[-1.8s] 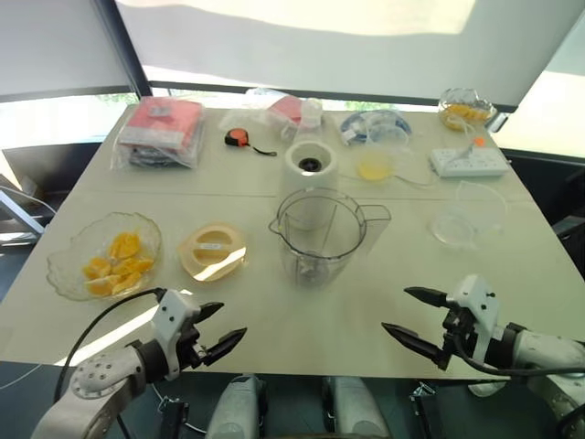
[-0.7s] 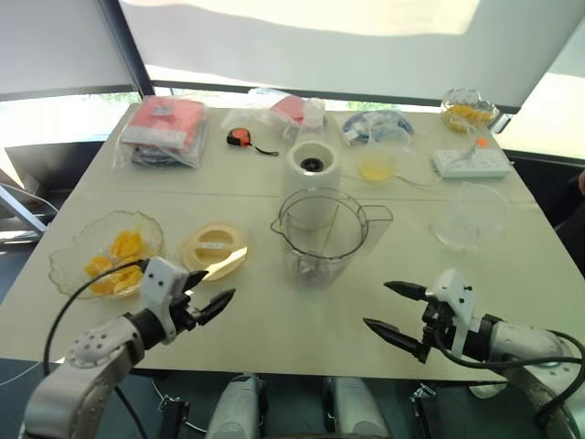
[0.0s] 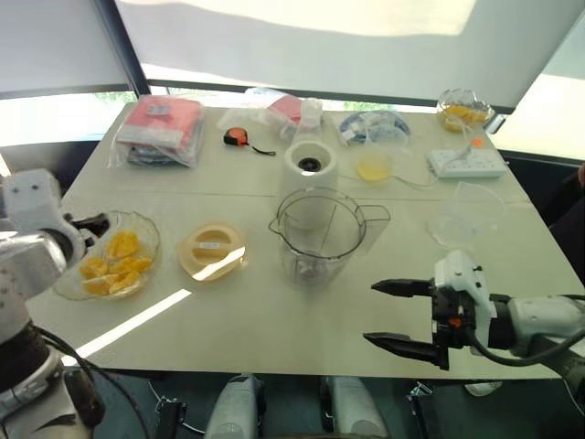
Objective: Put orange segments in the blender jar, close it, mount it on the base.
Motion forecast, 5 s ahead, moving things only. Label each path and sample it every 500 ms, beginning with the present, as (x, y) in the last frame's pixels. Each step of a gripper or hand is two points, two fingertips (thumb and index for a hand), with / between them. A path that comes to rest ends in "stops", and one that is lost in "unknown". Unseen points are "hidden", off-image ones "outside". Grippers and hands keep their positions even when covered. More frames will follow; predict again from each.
orange segment: (122, 245) (128, 241) (130, 237) (129, 235) (128, 230) (164, 163) (275, 159) (324, 218) (317, 256) (315, 266) (312, 265)
clear plastic measuring cup: (467, 216) (474, 220) (476, 221) (476, 221) (476, 221) (483, 224) (480, 222) (479, 221) (478, 220) (474, 218) (471, 216)
beige blender lid: (211, 252) (216, 250) (218, 249) (218, 249) (218, 249) (222, 248) (221, 248) (220, 248) (220, 248) (217, 250) (214, 251)
clear blender jar: (318, 240) (324, 240) (326, 241) (326, 241) (326, 241) (331, 241) (329, 241) (328, 241) (327, 240) (324, 239) (320, 238)
left gripper: (104, 216)/(110, 224) (115, 225)/(120, 233) (124, 232)/(132, 241) (132, 237)/(145, 247) (133, 235)/(147, 246) (170, 163)/(181, 177) (277, 157)/(286, 172) (338, 190)/(338, 212) (342, 129)/(347, 156) (324, 98)/(337, 124) (294, 119)/(310, 144)
right gripper: (370, 287)/(362, 335) (364, 297)/(355, 345) (360, 298)/(351, 345) (359, 292)/(348, 339) (358, 291)/(347, 339) (385, 282)/(368, 320) (417, 262)/(388, 290) (430, 246)/(394, 270) (465, 243)/(421, 258) (497, 239)/(455, 246) (517, 228)/(484, 232)
human hand: outside outside outside (559, 239)/(567, 253) (568, 252)/(573, 262) outside (575, 255)/(580, 264) (577, 255)/(581, 265) (576, 255)/(580, 264) outside outside

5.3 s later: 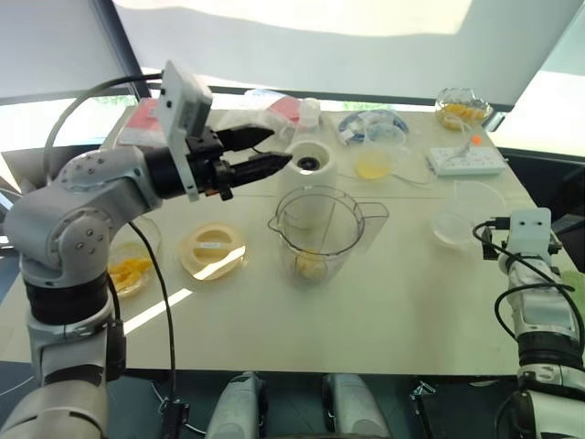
clear plastic measuring cup: (469, 214) (467, 212) (465, 210) (467, 172) (458, 106) (381, 138) (367, 147) (360, 150) (357, 145) (407, 163) (457, 181)
left gripper: (275, 132)/(293, 156) (273, 142)/(290, 168) (265, 151)/(282, 179) (247, 158)/(262, 185) (233, 168)/(245, 193) (239, 181)/(250, 204) (241, 186)/(253, 209) (242, 186)/(254, 209) (243, 187)/(255, 209) (247, 187)/(259, 211) (251, 188)/(263, 213)
right gripper: (529, 221)/(501, 223) (514, 217)/(497, 219) (503, 214)/(494, 216) (508, 172)/(500, 176) (501, 95)/(494, 104) (425, 103)/(418, 111) (402, 104)/(395, 113) (386, 93)/(382, 104) (378, 80)/(376, 91) (433, 124)/(428, 132) (488, 168)/(481, 173)

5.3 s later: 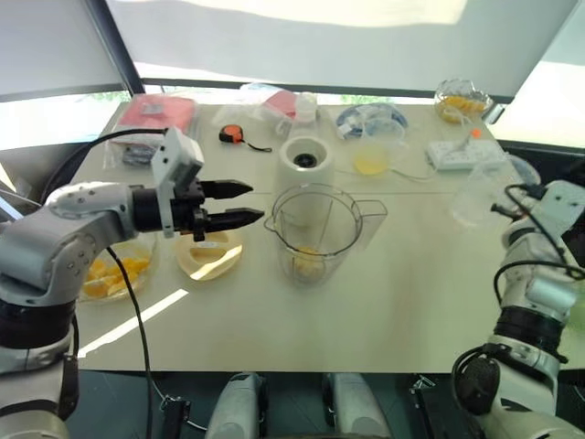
orange segment: (308, 262) (306, 262) (306, 262) (307, 262) (311, 263) (316, 264) stops
clear plastic measuring cup: (487, 192) (476, 209) (476, 216) (479, 219) (484, 222) (491, 226) (493, 228) (489, 229) (496, 233) stops
beige blender lid: (208, 251) (207, 252) (207, 252) (208, 251) (213, 249) (219, 246) (221, 244) (220, 243) (230, 164) (299, 135) (350, 179)
clear blender jar: (315, 236) (313, 235) (313, 235) (314, 235) (319, 236) (326, 237) (327, 237) (325, 238) (332, 238) stops
left gripper: (253, 188)/(265, 214) (255, 190)/(267, 214) (256, 193)/(268, 217) (247, 199)/(259, 224) (210, 220)/(220, 241) (222, 231)/(229, 247) (224, 232)/(230, 246) (226, 235)/(230, 244) (235, 157)/(240, 166) (307, 120)/(310, 137) (363, 165)/(360, 184)
right gripper: (521, 195)/(513, 198) (505, 217)/(496, 220) (501, 231)/(490, 232) (524, 243)/(483, 242) (547, 278)/(492, 271) (508, 294)/(466, 306) (461, 267)/(429, 302) (421, 268)/(396, 316) (414, 263)/(390, 312) (419, 259)/(391, 297) (402, 261)/(370, 291)

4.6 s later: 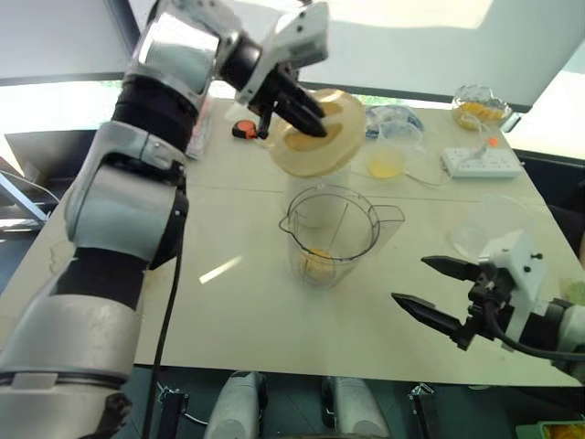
orange segment: (318, 264) (318, 264) (320, 267) (320, 267) (318, 266) (317, 267) (321, 268) (328, 268) (331, 269) (330, 270) (367, 229)
beige blender lid: (315, 133) (359, 191) (331, 212) (329, 220) (329, 226) (327, 227) (333, 227) (340, 226) (341, 227) (338, 227) (390, 174)
clear blender jar: (330, 238) (330, 238) (330, 239) (330, 239) (327, 239) (324, 240) (330, 241) (338, 242) (339, 242) (337, 243) (383, 198)
left gripper: (324, 115)/(326, 134) (373, 177)/(368, 197) (342, 199)/(338, 216) (341, 207)/(337, 223) (342, 213)/(339, 229) (338, 214)/(335, 230) (344, 214)/(343, 228) (350, 211)/(355, 225) (350, 209)/(359, 230) (357, 86)/(373, 129) (259, 140)/(282, 166)
right gripper: (420, 259)/(391, 294) (398, 262)/(365, 290) (392, 256)/(359, 284) (393, 251)/(359, 276) (399, 243)/(363, 265) (384, 229)/(358, 245) (379, 232)/(367, 244) (383, 234)/(373, 244) (384, 235)/(374, 245) (386, 236)/(376, 246) (430, 197)/(421, 205)

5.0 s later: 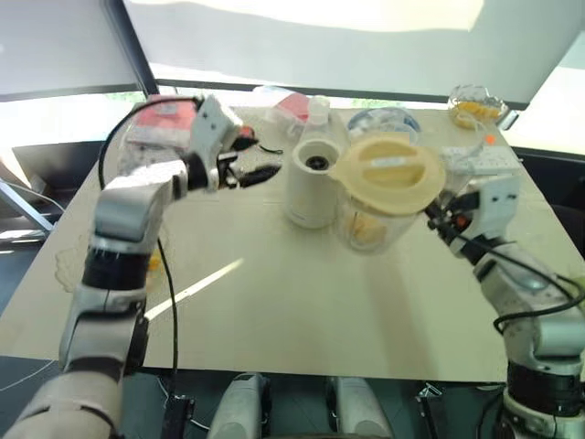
orange segment: (367, 229) (383, 115) (331, 117) (323, 135) (315, 148) (310, 148) stops
clear plastic measuring cup: (494, 228) (486, 223) (491, 227) hidden hidden hidden hidden (484, 221) stops
beige blender lid: (390, 174) (443, 0) (370, 4) (347, 37) (326, 59) (321, 61) stops
clear blender jar: (383, 198) (416, 66) (352, 71) (336, 98) (322, 112) (316, 113) stops
left gripper: (259, 140)/(282, 166) (255, 186)/(277, 212) (238, 178)/(264, 203) (237, 177)/(263, 200) (236, 176)/(264, 198) (233, 174)/(261, 195) (239, 177)/(266, 198) stops
right gripper: (430, 197)/(421, 205) (463, 60)/(456, 68) (392, 66)/(385, 73) (377, 89)/(369, 95) (367, 98)/(359, 105) (361, 102)/(354, 110) (357, 102)/(350, 110) (360, 108)/(353, 116) (367, 111)/(352, 119) (383, 119)/(351, 128) (392, 132)/(352, 140)

